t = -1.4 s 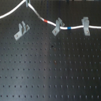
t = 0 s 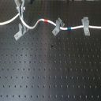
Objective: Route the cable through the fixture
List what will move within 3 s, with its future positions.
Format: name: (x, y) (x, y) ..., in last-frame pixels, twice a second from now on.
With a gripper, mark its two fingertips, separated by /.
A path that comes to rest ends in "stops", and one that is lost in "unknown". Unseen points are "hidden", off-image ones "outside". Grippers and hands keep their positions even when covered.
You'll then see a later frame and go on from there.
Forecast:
white cable with colored bands: (45, 20) (44, 20) (43, 20) (43, 21) (42, 21) (42, 21) (42, 22)
robot gripper: (20, 19)/(22, 19) (20, 20)/(22, 20) (19, 22)/(21, 21) (20, 22)/(22, 21) (22, 22)/(24, 21) stops

